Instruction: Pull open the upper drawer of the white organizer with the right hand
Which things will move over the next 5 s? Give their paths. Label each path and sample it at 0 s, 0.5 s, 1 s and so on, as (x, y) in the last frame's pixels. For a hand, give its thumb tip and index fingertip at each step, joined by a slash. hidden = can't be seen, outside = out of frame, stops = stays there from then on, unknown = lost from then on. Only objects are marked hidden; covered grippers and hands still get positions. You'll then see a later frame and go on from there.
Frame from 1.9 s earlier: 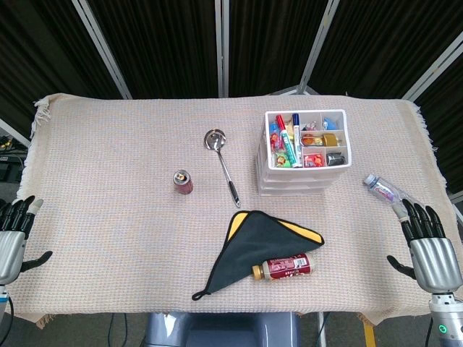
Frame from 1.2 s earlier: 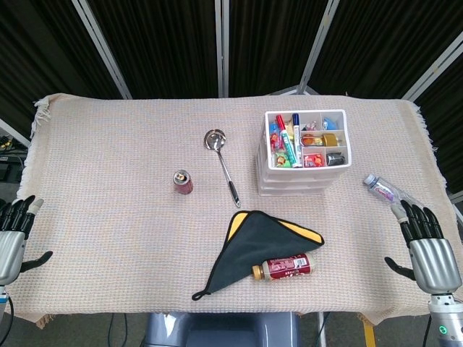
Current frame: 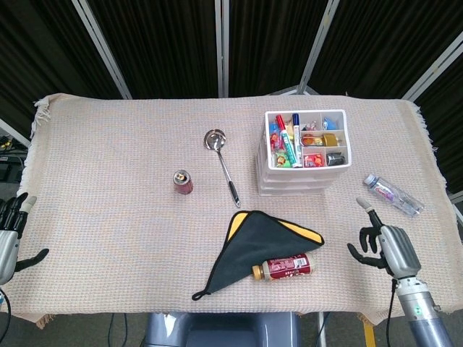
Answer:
right robot hand: (348, 244)/(357, 200) (318, 230)/(325, 192) (304, 226)/(309, 194) (300, 213)/(303, 188) (294, 210)/(298, 184) (291, 207)/(296, 181) (286, 206)/(293, 179) (283, 204)/(293, 181) (283, 207)/(294, 185) (282, 217)/(285, 197) (289, 224)/(289, 195)

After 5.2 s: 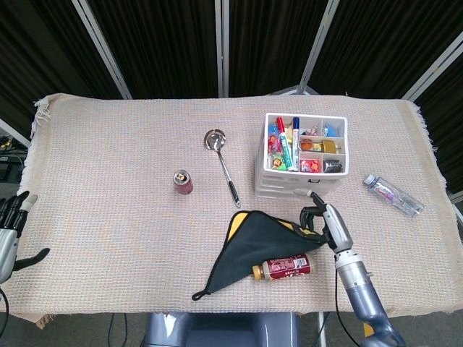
clear plastic drawer: (302, 160) (302, 160) (302, 161) (302, 167) (302, 177) (303, 187) (303, 196) stops
small white item with black loop: hidden hidden hidden (305, 185) (306, 191) (308, 199) (309, 207) stops
right robot hand: (293, 225)/(294, 191) (307, 214)/(311, 183) (315, 209)/(320, 182) (314, 208)/(323, 187) (316, 213)/(324, 194) (318, 222)/(325, 204) (319, 232)/(324, 214) (318, 238)/(323, 210) (319, 247)/(325, 207) (321, 240)/(326, 202) (322, 223)/(325, 192)

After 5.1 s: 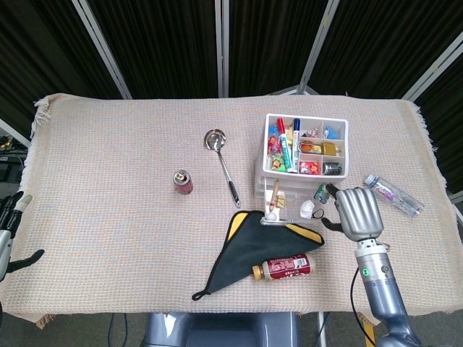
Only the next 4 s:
small white item with black loop: (308, 210) (308, 210) (308, 210) (308, 209) (308, 207) (306, 207) (318, 199) (355, 194) (377, 202)
right robot hand: (323, 219)/(325, 190) (310, 217)/(314, 196) (308, 214)/(313, 198) (310, 211)/(312, 201) (310, 209)/(309, 202) (309, 208)/(306, 201) (323, 202)/(321, 194) (363, 195)/(364, 187) (389, 196)/(391, 187)

